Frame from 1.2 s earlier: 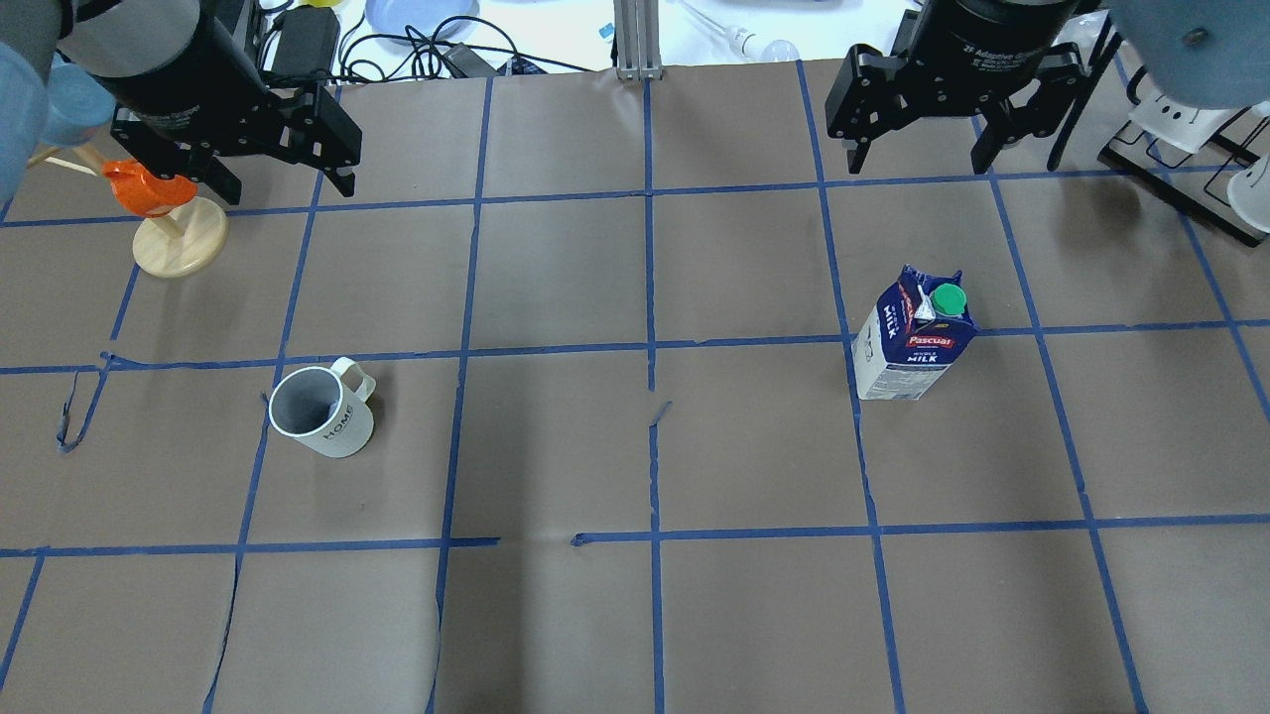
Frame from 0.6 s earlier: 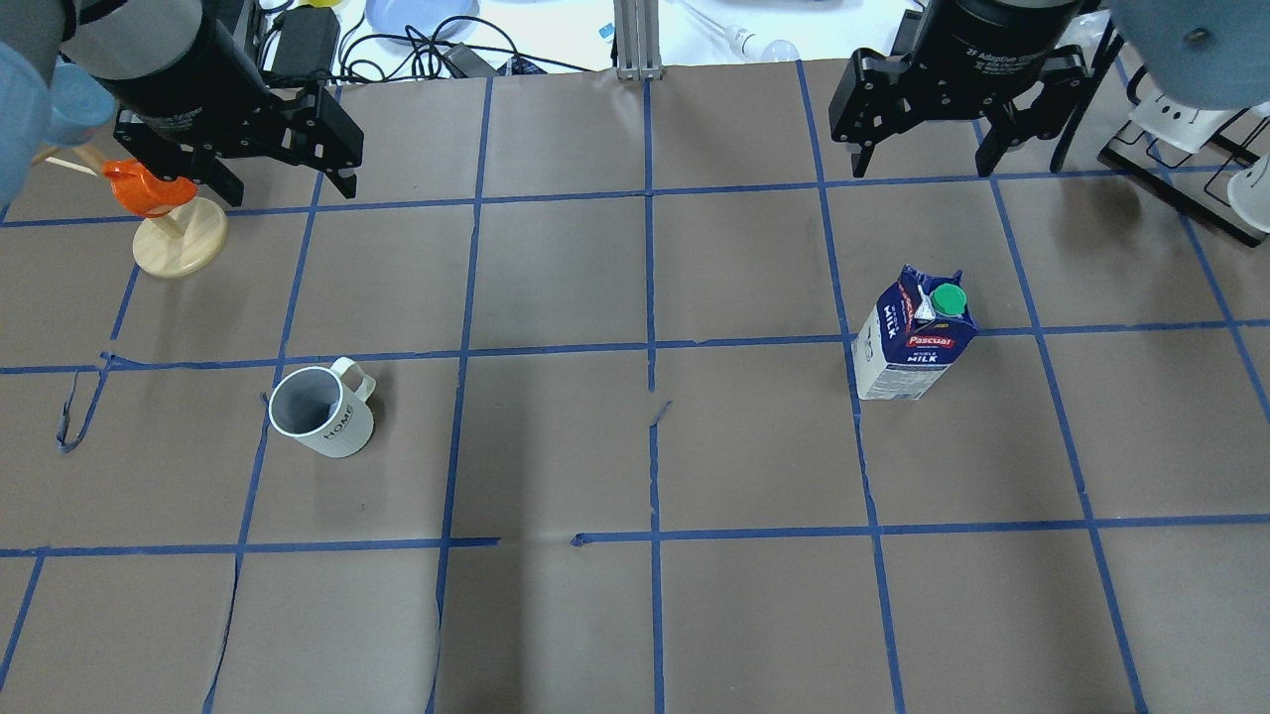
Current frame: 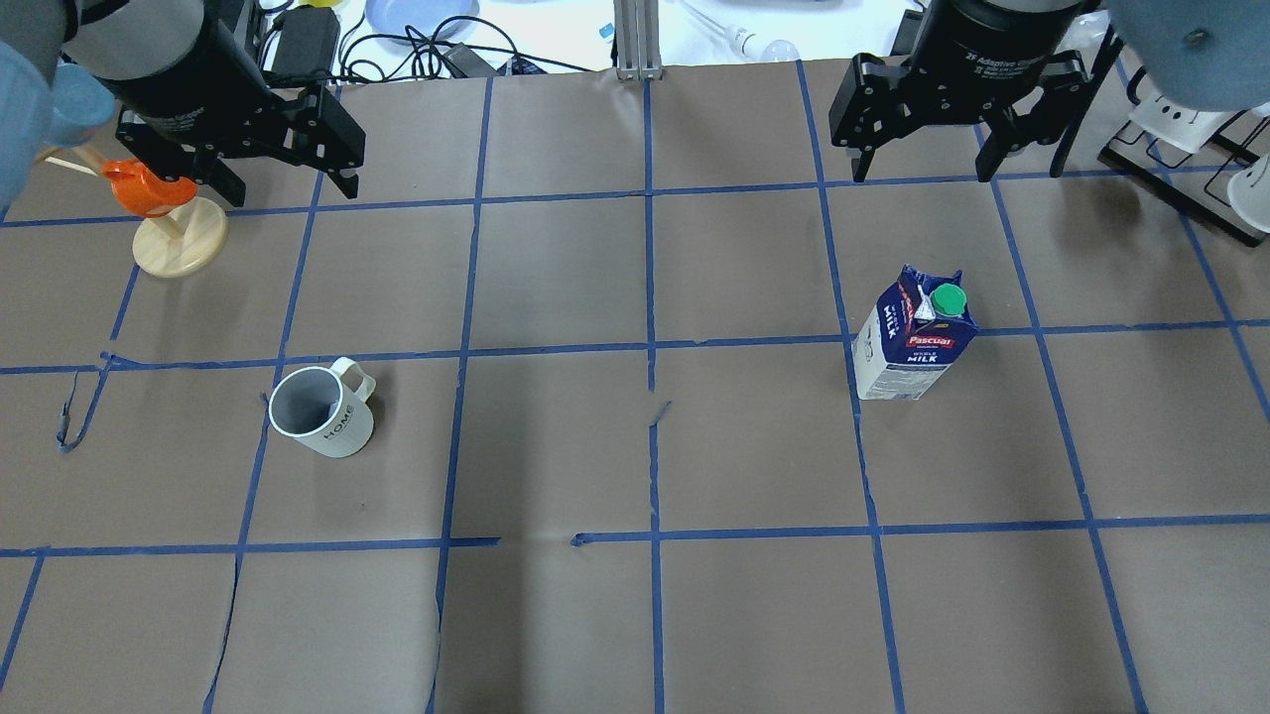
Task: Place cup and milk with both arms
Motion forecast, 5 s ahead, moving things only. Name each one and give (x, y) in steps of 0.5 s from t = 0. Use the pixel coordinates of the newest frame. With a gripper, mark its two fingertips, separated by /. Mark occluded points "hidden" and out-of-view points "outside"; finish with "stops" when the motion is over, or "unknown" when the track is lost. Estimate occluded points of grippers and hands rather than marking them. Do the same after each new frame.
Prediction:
white mug: (323, 409) (323, 409) (323, 409) (323, 409) (323, 409) (323, 409) (323, 409) (324, 403) (335, 387) (470, 332) (584, 358)
robot's left gripper: (247, 198)/(350, 189) (244, 202)/(348, 194) (247, 214)/(350, 206) (237, 215)/(339, 210) (174, 313)/(258, 309) (223, 379)/(294, 375) (243, 400)/(308, 397) (273, 410)/(298, 408) (291, 390)/(294, 389) (425, 323)/(429, 323) (568, 365)/(572, 365)
robot's right gripper: (861, 172)/(975, 173) (859, 172)/(973, 173) (859, 172)/(973, 173) (858, 173)/(972, 174) (857, 175)/(970, 177) (879, 243)/(979, 242) (913, 278)/(1004, 277) (907, 296)/(993, 294) (899, 313)/(978, 312) (907, 319)/(957, 318) (913, 311)/(955, 311)

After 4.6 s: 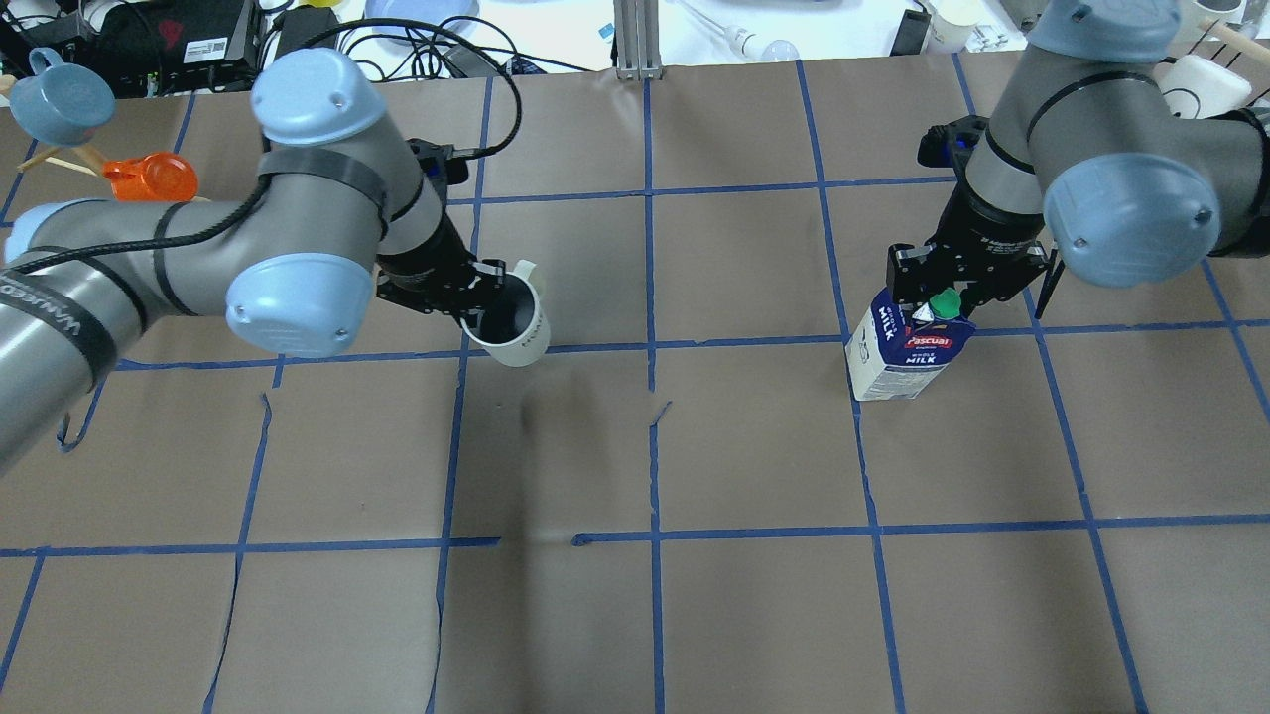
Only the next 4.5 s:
white mug: (508, 317) (611, 372) (642, 392) stops
blue and white milk carton: (905, 341) (908, 327) (903, 311) (874, 293) (831, 315) (786, 346) (742, 376) stops
robot's left gripper: (467, 322)/(470, 322) (584, 377)/(587, 377) (610, 395)/(617, 394) (596, 382)/(630, 379) (475, 289)/(554, 279) (352, 255)/(443, 249) (280, 235)/(384, 227) (233, 215)/(338, 203) (253, 202)/(356, 195) (255, 195)/(360, 190)
robot's right gripper: (910, 318)/(953, 318) (915, 306)/(957, 305) (916, 280)/(960, 280) (876, 263)/(921, 263) (788, 260)/(831, 262) (721, 309)/(765, 310) (721, 347)/(764, 349) (719, 348)/(773, 349) (717, 267)/(812, 269) (799, 171)/(909, 174)

